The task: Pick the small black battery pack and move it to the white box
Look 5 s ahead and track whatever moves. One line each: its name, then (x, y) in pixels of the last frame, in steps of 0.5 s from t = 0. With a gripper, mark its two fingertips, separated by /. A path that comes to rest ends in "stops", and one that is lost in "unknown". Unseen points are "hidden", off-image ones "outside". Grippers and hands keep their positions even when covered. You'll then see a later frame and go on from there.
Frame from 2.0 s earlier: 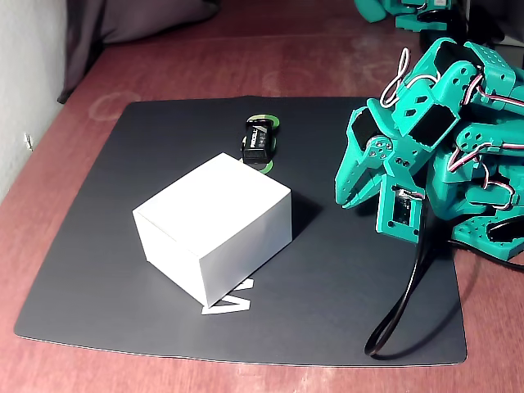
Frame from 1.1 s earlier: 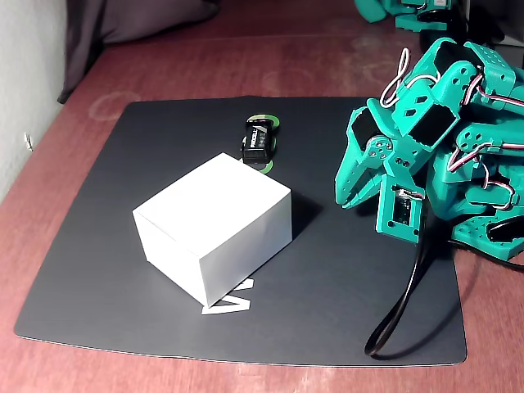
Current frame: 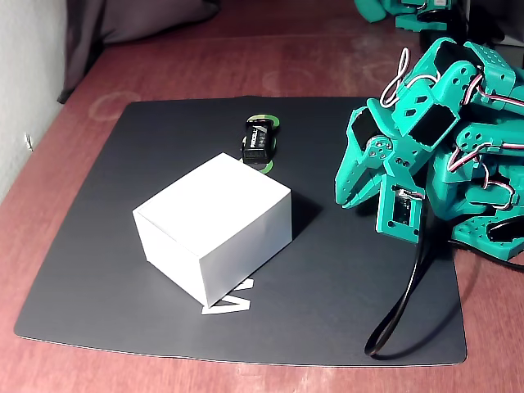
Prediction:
gripper: (340, 205)/(340, 205) (340, 205)/(340, 205) (340, 205)/(340, 205) (340, 206)/(340, 206) (315, 131)/(315, 131) (291, 57)/(290, 57) (302, 41)/(302, 41) (275, 53)/(275, 53) (263, 61)/(263, 61) (244, 92)/(243, 91) (254, 116)/(234, 111)

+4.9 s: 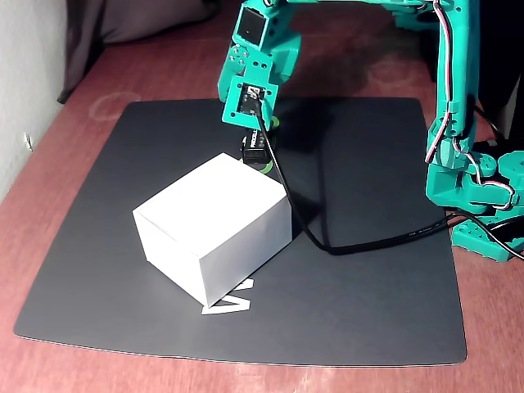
small black battery pack: (258, 141) (258, 141) (258, 141) hidden hidden hidden hidden hidden hidden (253, 95) (234, 83)
gripper: (248, 109)/(228, 103) (261, 136)/(240, 132) (257, 141)/(236, 137) (266, 147)/(245, 143) (276, 151)/(255, 149) (276, 151)/(255, 149) (277, 151)/(261, 149) (282, 153)/(267, 152) (283, 152)/(269, 151) (271, 123)/(256, 120) (241, 81)/(226, 75)

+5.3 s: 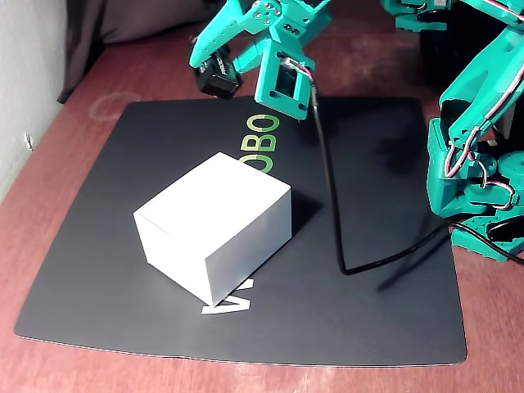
small black battery pack: (215, 70) (207, 110) (198, 149) (193, 177) (191, 197) (198, 209) (205, 220) (208, 227) (213, 237) stops
gripper: (217, 76)/(201, 68) (197, 104)/(179, 92) (191, 156)/(173, 147) (209, 191)/(193, 182) (203, 212)/(188, 204) (211, 224)/(196, 217) (217, 233)/(203, 226) (220, 238)/(206, 231) (221, 239)/(206, 232) (198, 229)/(181, 221) (173, 162)/(153, 153)

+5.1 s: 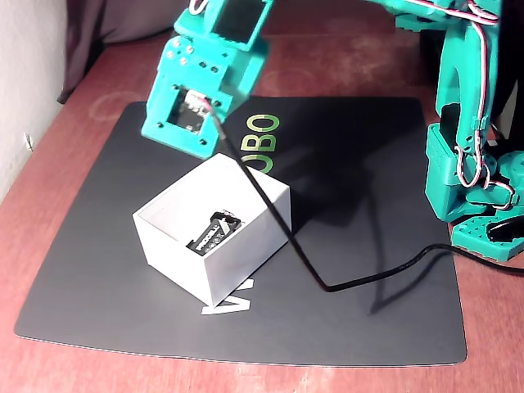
gripper: (181, 147)/(160, 137) (275, 138)/(255, 127) (323, 178)/(306, 167) (324, 183)/(316, 177) (334, 189)/(333, 189) (339, 200)/(338, 200) (340, 204)/(340, 204) stops

